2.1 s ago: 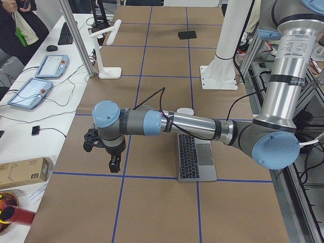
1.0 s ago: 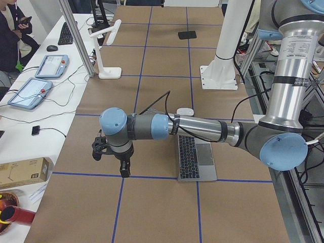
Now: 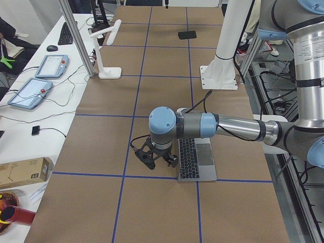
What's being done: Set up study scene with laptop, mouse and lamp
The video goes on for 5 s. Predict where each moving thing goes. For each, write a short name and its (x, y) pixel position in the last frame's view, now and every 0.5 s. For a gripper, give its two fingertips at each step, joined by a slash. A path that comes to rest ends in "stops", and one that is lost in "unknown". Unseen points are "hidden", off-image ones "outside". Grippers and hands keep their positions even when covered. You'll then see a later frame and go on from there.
grey laptop: (195, 156) (195, 156) (195, 156) (195, 156) (195, 156) (195, 156) (194, 155) (192, 154) (187, 144) (181, 132) (175, 120)
robot's left gripper: (169, 165)/(155, 152) (168, 151)/(152, 143) (171, 146)/(155, 139) (179, 143)/(162, 139) (182, 136)/(165, 134) (188, 140)/(171, 138) (188, 143)/(175, 143) (177, 139)/(176, 138) (173, 127)/(172, 127) (168, 116)/(167, 116) (161, 99)/(160, 99)
robot's right gripper: (167, 8)/(168, 4) (170, 8)/(170, 4) (171, 8)/(172, 4) (173, 8)/(173, 4) (173, 7)/(174, 4) stops

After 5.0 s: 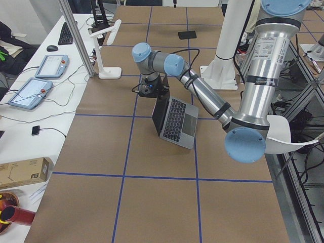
grey laptop: (175, 118) (170, 105) (165, 92) (160, 79) (154, 74) (149, 75) (146, 76) (145, 77) (145, 78) stops
robot's left gripper: (161, 98)/(160, 98) (157, 82)/(156, 82) (151, 67)/(151, 67) (148, 56)/(147, 56) (142, 55)/(142, 55) (136, 54)/(135, 54) (133, 56)/(132, 56) (131, 56)/(130, 56) (132, 61)/(131, 61) (132, 62)/(131, 62) (136, 61)/(127, 60)

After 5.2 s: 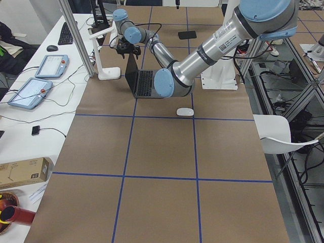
robot's left gripper: (137, 60)/(126, 59) (137, 56)/(125, 55) (144, 57)/(131, 54) (154, 63)/(143, 55) (158, 71)/(151, 62) (156, 90)/(152, 79) (150, 110)/(150, 98) (149, 120)/(152, 107) (150, 125)/(154, 112) (152, 131)/(156, 116) (154, 133)/(158, 119)
robot's right gripper: (178, 8)/(179, 5) (178, 8)/(179, 5) (178, 8)/(179, 5) (178, 9)/(179, 5) (175, 9)/(176, 5) (171, 9)/(171, 5) (168, 9)/(168, 6) (169, 12)/(169, 10) (174, 20)/(174, 18) (179, 27)/(178, 25) (182, 30)/(181, 28)

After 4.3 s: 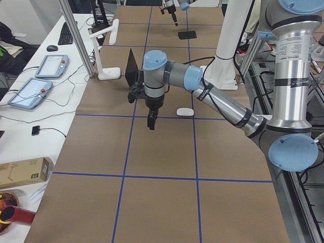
black mouse pad: (187, 35) (187, 35) (187, 35) (187, 35) (187, 35) (185, 35) (181, 35) (177, 34) (168, 33) (160, 31) (157, 32)
robot's right gripper: (178, 25)/(177, 23) (182, 29)/(180, 27) (184, 31)/(182, 29) (184, 32)/(183, 30) (185, 33)/(184, 31) (184, 32)/(184, 32) (183, 32)/(183, 32) (175, 29)/(175, 29) (164, 27)/(164, 27) (157, 25)/(157, 25) (157, 30)/(157, 30)

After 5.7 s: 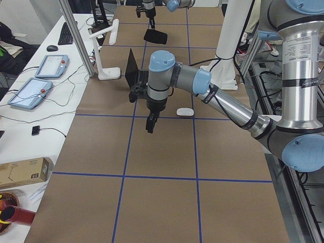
black mouse pad: (155, 36) (157, 51) (157, 57) stops
robot's left gripper: (150, 132)/(156, 118) (150, 132)/(156, 118) (150, 132)/(156, 118) (150, 131)/(155, 116) (149, 125)/(152, 110) (151, 112)/(152, 99) (159, 106)/(159, 95) (163, 110)/(164, 100) (170, 113)/(171, 104) (177, 113)/(179, 104) (181, 119)/(183, 110)
robot's right gripper: (155, 32)/(155, 32) (155, 34)/(155, 33) (155, 35)/(154, 29) (156, 35)/(155, 28) (157, 34)/(156, 27) (161, 32)/(159, 25) (162, 29)/(160, 23) (163, 25)/(160, 19) (164, 22)/(161, 16) stops

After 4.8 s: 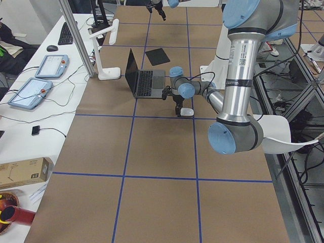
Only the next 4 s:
white computer mouse: (185, 112) (186, 113) (186, 114) (187, 114) (187, 111) (188, 108) (185, 100) (179, 86) (174, 72)
robot's left gripper: (179, 116)/(181, 107) (183, 120)/(184, 110) (184, 119)/(185, 110) (184, 118)/(186, 110) (185, 118)/(186, 112) (185, 115)/(186, 109) (183, 104)/(184, 98) (177, 88)/(178, 83) (173, 77)/(173, 71)
robot's right gripper: (165, 20)/(161, 14) (165, 20)/(161, 14) (165, 20)/(161, 14) (165, 20)/(161, 14) (165, 20)/(161, 14) (165, 20)/(161, 14) (164, 19)/(160, 13) (162, 13)/(158, 8) (163, 8)/(159, 4)

